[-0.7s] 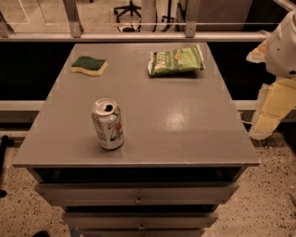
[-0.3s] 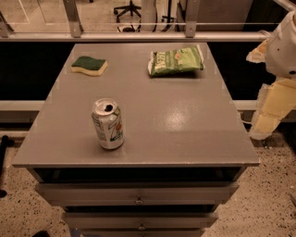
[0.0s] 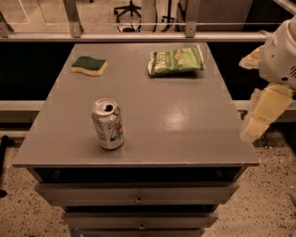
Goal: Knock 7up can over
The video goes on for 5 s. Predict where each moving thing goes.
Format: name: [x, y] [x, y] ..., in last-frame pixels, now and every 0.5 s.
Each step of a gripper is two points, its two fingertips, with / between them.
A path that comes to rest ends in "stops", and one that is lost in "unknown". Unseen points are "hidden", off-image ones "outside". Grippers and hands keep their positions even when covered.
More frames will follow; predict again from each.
7up can: [108, 124] [108, 124] [108, 124] [108, 124] [108, 124] [106, 122] [105, 119] [115, 115] [145, 103] [169, 98] [179, 106]
robot gripper: [246, 138]/[240, 64] [199, 142]/[200, 77] [179, 141]/[182, 80] [163, 140]/[168, 80] [132, 143]/[140, 84] [115, 138]/[123, 97] [97, 133]/[105, 110] [107, 127]/[116, 106] [138, 116]/[145, 93] [164, 112]/[168, 89] [176, 120]/[176, 97]

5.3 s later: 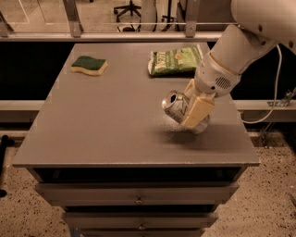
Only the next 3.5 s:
7up can: [186, 112] [182, 117] [178, 120] [176, 114] [175, 110] [175, 107] stops
robot gripper: [184, 125]/[182, 102] [183, 134]/[178, 105] [180, 144]/[172, 105] [182, 147]/[173, 95] [184, 145]/[179, 92] [190, 143]/[188, 88] [201, 139]/[204, 81] [212, 135]/[220, 74]

